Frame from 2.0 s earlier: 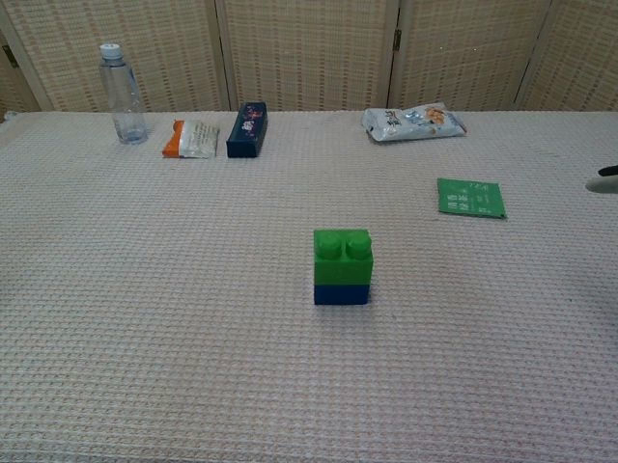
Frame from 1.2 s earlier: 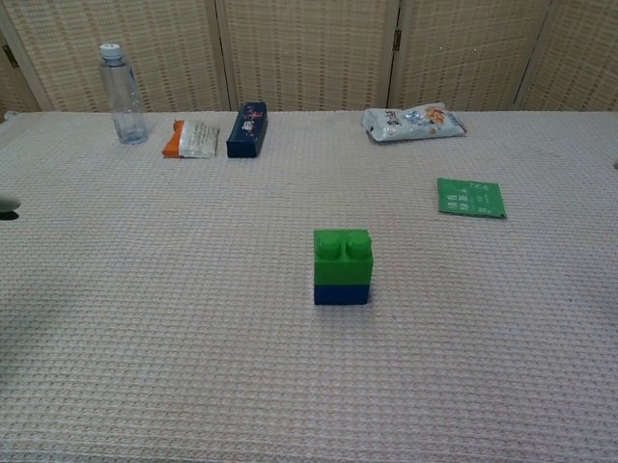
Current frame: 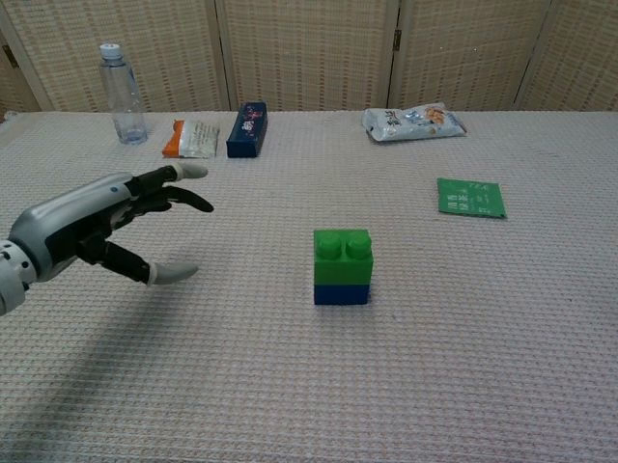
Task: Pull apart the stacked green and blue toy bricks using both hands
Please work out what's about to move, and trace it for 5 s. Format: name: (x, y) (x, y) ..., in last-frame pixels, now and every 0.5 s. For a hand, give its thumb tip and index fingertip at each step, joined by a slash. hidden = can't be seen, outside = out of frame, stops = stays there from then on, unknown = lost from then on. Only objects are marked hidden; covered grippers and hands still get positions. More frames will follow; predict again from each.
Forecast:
green toy brick: (343, 257) (343, 257) (343, 257) (343, 257) (343, 258) (340, 252) (331, 236) (288, 209) (235, 173) (210, 145) (203, 143)
blue toy brick: (341, 278) (341, 278) (341, 278) (341, 278) (342, 279) (337, 273) (331, 260) (292, 236) (244, 201) (223, 178) (219, 179)
left robot hand: (199, 268)/(208, 172) (267, 276)/(265, 184) (290, 281)/(284, 195) (317, 279)/(308, 193) (336, 278)/(326, 194) (334, 271)/(333, 218) (326, 254)/(324, 210) (282, 229)/(281, 180) (228, 192)/(232, 141) (201, 167)/(208, 114) (194, 166)/(200, 112)
right robot hand: outside outside outside outside outside outside outside outside (606, 295)/(566, 180) (541, 274)/(486, 172) (438, 247)/(403, 164)

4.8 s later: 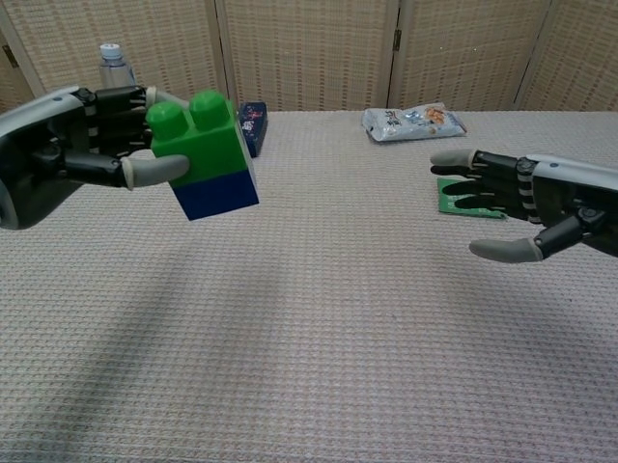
green toy brick: (198, 139) (211, 148) (220, 156) (216, 159) (227, 173) (239, 175) (239, 172) (240, 173) (249, 157) (251, 126) (224, 92)
blue toy brick: (214, 176) (225, 185) (233, 192) (229, 195) (238, 208) (246, 210) (243, 205) (243, 205) (248, 202) (259, 200) (289, 204)
left robot hand: (189, 163)/(196, 109) (202, 172)/(206, 117) (210, 179)/(213, 123) (206, 181)/(209, 127) (217, 196)/(219, 139) (229, 196)/(235, 141) (231, 192)/(235, 139) (234, 191)/(239, 136) (242, 174)/(246, 120) (245, 143)/(245, 90) (218, 110)/(219, 57)
right robot hand: (469, 247)/(431, 159) (392, 248)/(362, 170) (324, 246)/(302, 177) (294, 235)/(279, 173) (276, 230)/(262, 174) (261, 234)/(253, 180) (250, 229)/(246, 177) (247, 232)/(248, 179) (249, 237)/(254, 188) (257, 242)/(267, 197) (287, 246)/(297, 199)

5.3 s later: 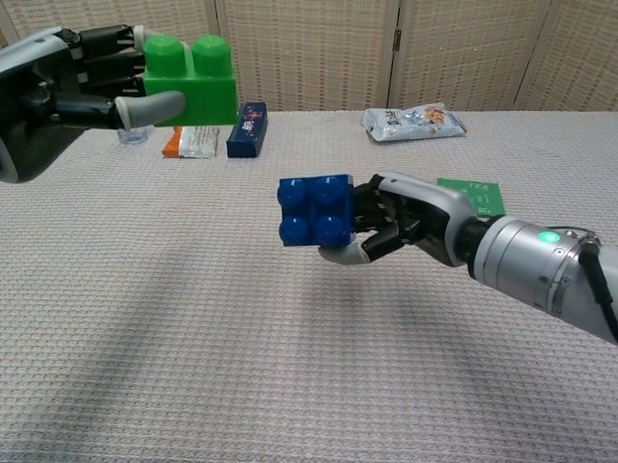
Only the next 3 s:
green toy brick: (190, 83) (164, 166) (167, 212) (166, 233) (174, 259) (158, 269) (158, 269)
blue toy brick: (316, 210) (421, 202) (458, 204) (479, 220) (445, 280) stops
left robot hand: (185, 101)/(189, 48) (158, 183)/(166, 128) (161, 228)/(167, 180) (160, 250)/(168, 204) (162, 271)/(173, 195) (153, 278)/(183, 184) (25, 263)/(56, 161)
right robot hand: (319, 249)/(323, 197) (428, 233)/(421, 187) (469, 233)/(455, 186) (493, 246)/(477, 200) (497, 254)/(469, 184) (519, 220)/(470, 139) (601, 234)/(573, 149)

